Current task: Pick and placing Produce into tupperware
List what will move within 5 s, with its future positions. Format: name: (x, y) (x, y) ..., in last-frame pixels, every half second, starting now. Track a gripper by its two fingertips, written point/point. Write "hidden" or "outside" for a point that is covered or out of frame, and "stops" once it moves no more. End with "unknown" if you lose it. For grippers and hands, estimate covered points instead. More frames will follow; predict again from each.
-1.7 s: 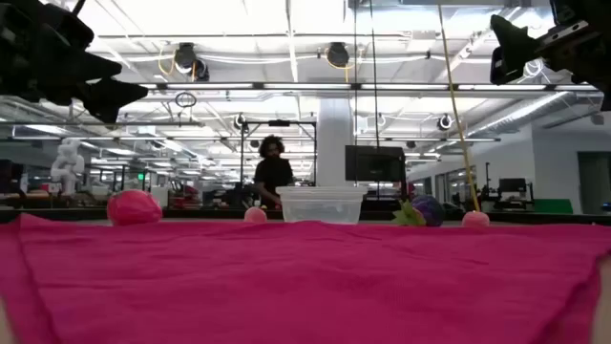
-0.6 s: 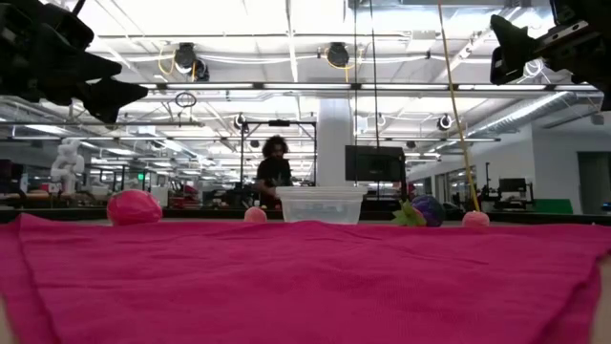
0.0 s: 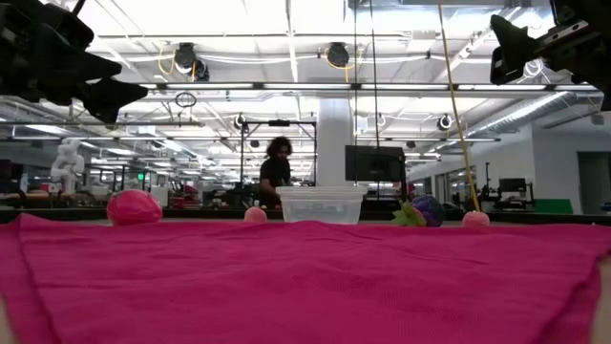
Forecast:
robot's left gripper: (147, 93)/(120, 70) (147, 92)/(120, 70) (151, 87)/(128, 63) (157, 90)/(142, 69) (143, 101)/(132, 84) stops
robot's right gripper: (541, 5)/(487, 38) outside/(492, 14) outside/(491, 16) outside outside/(406, 15) (421, 53)/(428, 70) (429, 125)/(439, 134) (418, 140)/(430, 153) (416, 135)/(429, 145) (418, 168)/(427, 170) (422, 177)/(432, 177)

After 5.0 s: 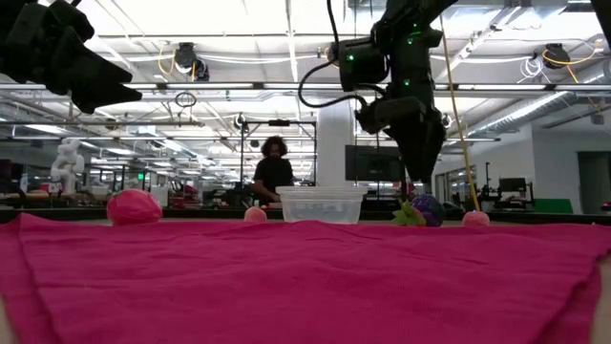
purple toy grapes: (425, 211) (425, 211) (425, 211) (424, 211) (422, 211) (422, 211) (414, 199) (395, 167) (376, 136) (358, 136) (339, 144)
robot's right gripper: (422, 177)/(432, 177) (420, 189)/(430, 188) (426, 200)/(436, 200) (423, 211)/(434, 209) (418, 211)/(428, 210) (419, 211)/(427, 210) (419, 211)/(427, 210) (416, 206)/(425, 206) (379, 137)/(389, 145) (330, 80)/(338, 93) (312, 82)/(320, 93)

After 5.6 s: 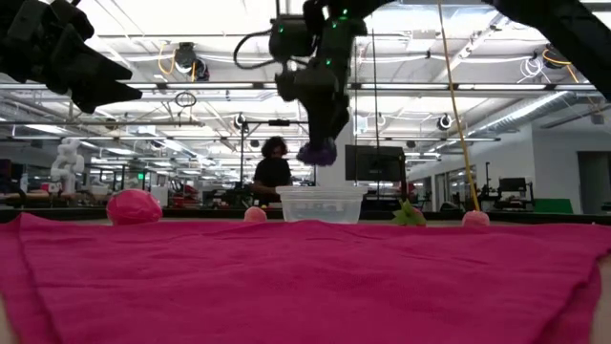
purple toy grapes: (317, 153) (317, 175) (314, 195) (313, 195) (312, 195) (316, 202) (320, 205) stops
robot's right gripper: (319, 151)/(325, 155) (322, 182)/(326, 183) (322, 193)/(326, 193) (321, 193)/(325, 193) (319, 193)/(323, 193) (323, 201)/(327, 201) (327, 206)/(331, 206) (326, 206)/(329, 205) (326, 198)/(330, 198) (323, 135)/(329, 143) (353, 90)/(358, 106)

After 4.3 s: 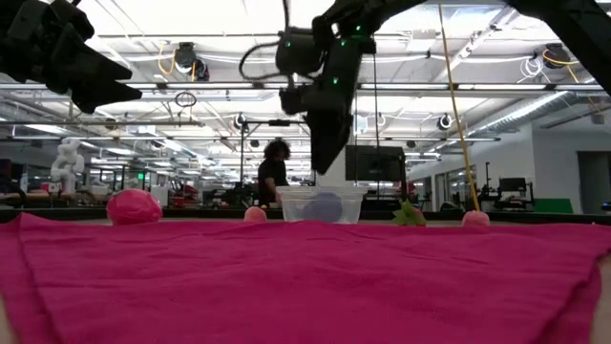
robot's right gripper: (320, 165)/(326, 169) (327, 98)/(336, 112) (392, 103)/(391, 107) (421, 168)/(424, 161) (426, 167)/(412, 162) (430, 167)/(399, 162) (443, 201)/(404, 193) (438, 215)/(399, 204) stops

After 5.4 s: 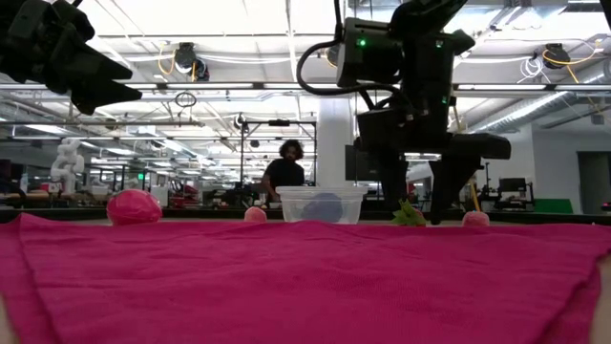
robot's right gripper: (439, 218)/(399, 209) (444, 228)/(407, 219) (437, 229)/(401, 219) (435, 229)/(400, 218) (435, 229)/(399, 218) (432, 229)/(398, 218) (425, 228)/(399, 219) (420, 227)/(398, 219) (421, 227)/(400, 220) stops

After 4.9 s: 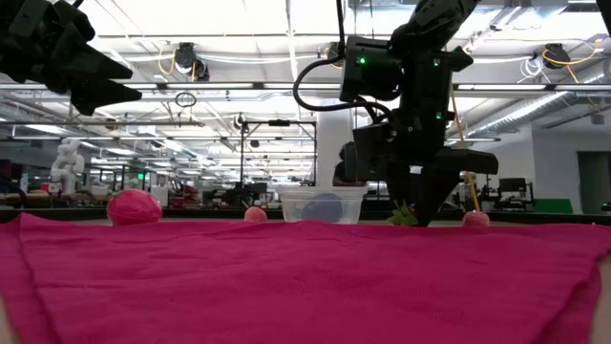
red strawberry with green leaves: (405, 215) (402, 214) (399, 210) (388, 178) (332, 87) (306, 105) (299, 144) (301, 153) (304, 161) (303, 169) (304, 170)
robot's right gripper: (418, 226)/(403, 220) (417, 226)/(403, 220) (415, 224)/(401, 218) (404, 181)/(394, 177) (328, 87)/(325, 86) (300, 108)/(302, 107) (294, 148)/(298, 147) (300, 163)/(304, 162) (299, 162)/(303, 162) (298, 170)/(302, 170) (299, 169)/(303, 170)

